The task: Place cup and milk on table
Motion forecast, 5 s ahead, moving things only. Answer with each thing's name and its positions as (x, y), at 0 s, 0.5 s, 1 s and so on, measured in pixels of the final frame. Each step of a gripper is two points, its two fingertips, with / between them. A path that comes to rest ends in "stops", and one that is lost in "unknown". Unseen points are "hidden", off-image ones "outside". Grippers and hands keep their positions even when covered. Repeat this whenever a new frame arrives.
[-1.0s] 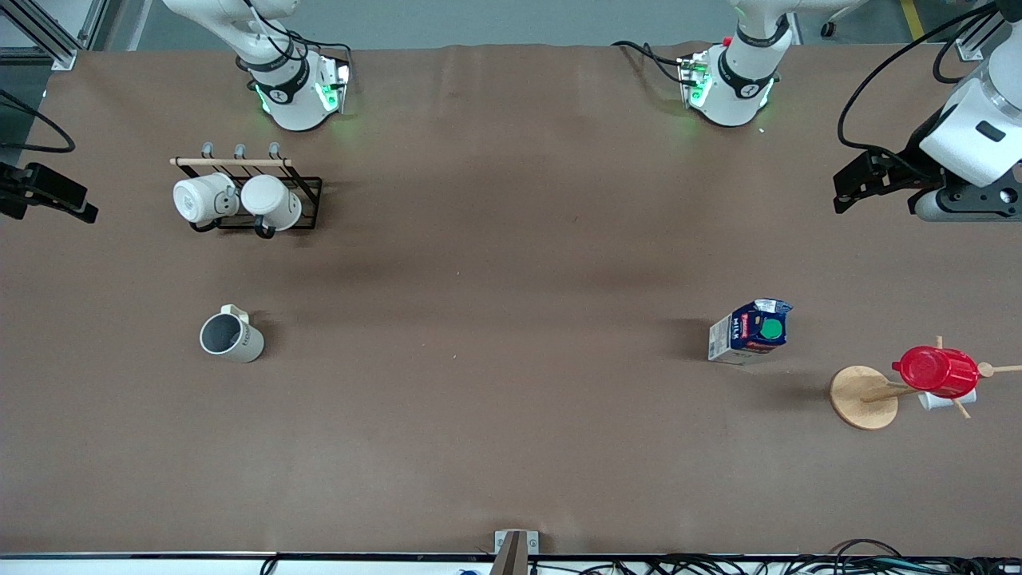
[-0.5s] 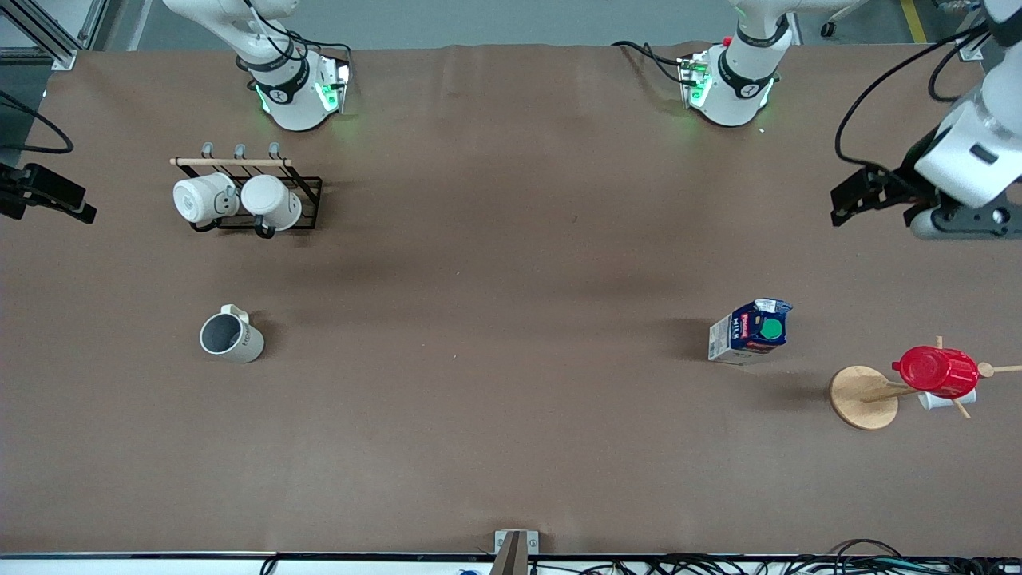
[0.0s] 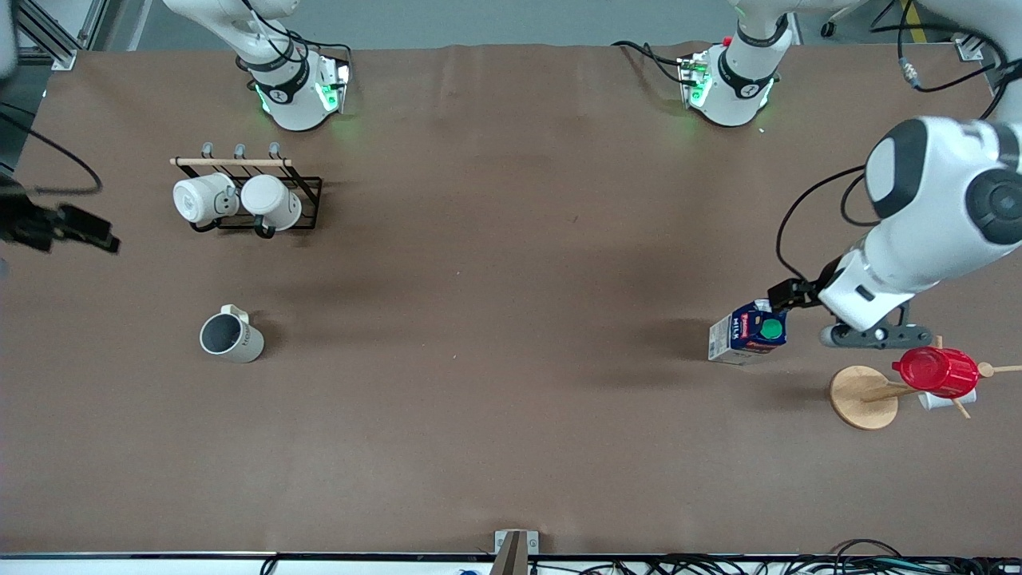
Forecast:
grey-white mug: (232, 334) (232, 334) (232, 334) (234, 332) (241, 327) (296, 323) (387, 321) (478, 319) (493, 311) stops
blue milk carton: (749, 332) (749, 332) (749, 332) (753, 330) (767, 324) (771, 318) (767, 313) (763, 308) (714, 300) (660, 293) (593, 302)
robot's left gripper: (777, 306)/(831, 307) (749, 328)/(799, 330) (743, 323)/(781, 325) (754, 323)/(774, 324) (774, 321)/(795, 321) (780, 302)/(803, 304) (777, 298)/(801, 300) (767, 296)/(791, 299) (724, 288)/(748, 290) (659, 279)/(682, 278) (591, 292)/(612, 288)
robot's right gripper: (53, 245)/(115, 245) (159, 320)/(207, 312) (184, 343)/(228, 333) (202, 343)/(231, 336) (219, 338)/(220, 338) (290, 320)/(291, 321) (407, 305)/(409, 305) (464, 310)/(465, 311) (481, 302)/(483, 302) (468, 298)/(494, 307) (381, 288)/(428, 309)

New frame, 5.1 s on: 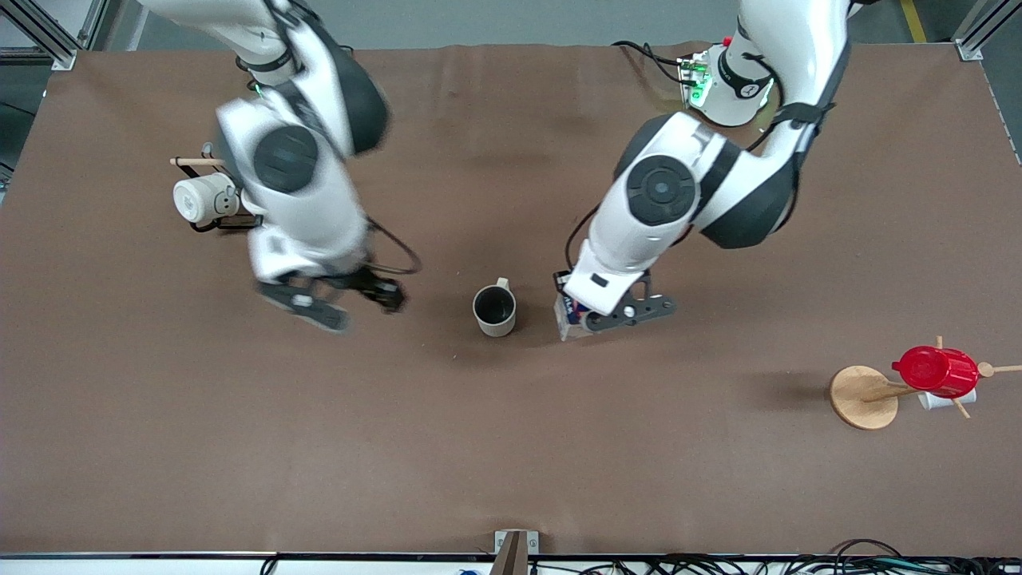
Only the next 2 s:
blue milk carton: (578, 305) (541, 297) stops
robot's left gripper: (575, 292)/(596, 287) (539, 282)/(559, 279) (526, 288)/(547, 285) (520, 297)/(562, 291) (671, 309)/(734, 295)
robot's right gripper: (329, 281)/(378, 305) (122, 238)/(180, 259) (31, 211)/(100, 217) stops

